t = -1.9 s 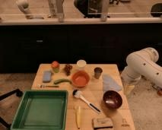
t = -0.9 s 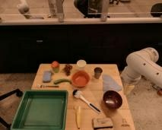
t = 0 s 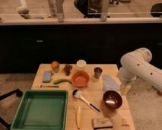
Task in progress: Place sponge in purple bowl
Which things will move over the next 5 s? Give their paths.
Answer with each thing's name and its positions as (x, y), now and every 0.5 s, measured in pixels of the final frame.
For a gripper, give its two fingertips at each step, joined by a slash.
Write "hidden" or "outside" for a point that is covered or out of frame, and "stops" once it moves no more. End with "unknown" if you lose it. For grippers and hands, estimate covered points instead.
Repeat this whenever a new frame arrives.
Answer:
robot's right gripper: (123, 95)/(117, 77) (116, 96)/(107, 79) (106, 96)/(94, 81) (105, 96)/(92, 81) (104, 95)/(91, 81) (92, 93)/(77, 82) (84, 89)/(67, 82) (77, 87)/(60, 81) (77, 87)/(60, 81) (74, 84)/(56, 79) (66, 78)/(49, 77)

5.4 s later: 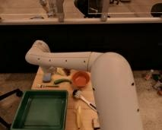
robot's right gripper: (63, 76)/(46, 76) (61, 76)/(44, 77) (59, 76)/(43, 77) (59, 76)/(43, 77) (59, 76)/(43, 77) (58, 74)/(43, 74) (58, 73)/(43, 74) (56, 74)/(42, 75) (54, 74)/(39, 77) (54, 75)/(40, 78) (54, 76)/(40, 79)

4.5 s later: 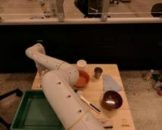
blue sponge: hidden hidden hidden (47, 76) (46, 75) (46, 75) (47, 75) (50, 75) (55, 74) (63, 75) (70, 77)
robot's right gripper: (54, 75)/(40, 78) (54, 76)/(40, 79) (51, 78)/(41, 80) (47, 77)/(46, 77) (46, 77)/(45, 77) (45, 76)/(44, 77) (46, 76)/(45, 76) (49, 75)/(48, 75) (54, 74)/(53, 74) (63, 75)/(62, 75) (69, 77)/(68, 76)

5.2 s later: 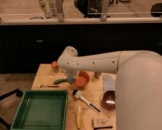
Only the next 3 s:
blue sponge: (72, 78) (75, 80) (75, 80) (76, 80) (85, 82) (93, 85) (98, 88)
robot's right gripper: (71, 77)/(70, 77) (75, 79)/(74, 79) (75, 79)/(74, 79) (75, 79)/(74, 79) (86, 80)/(85, 80) (95, 84)/(94, 83) (100, 88)/(99, 88)

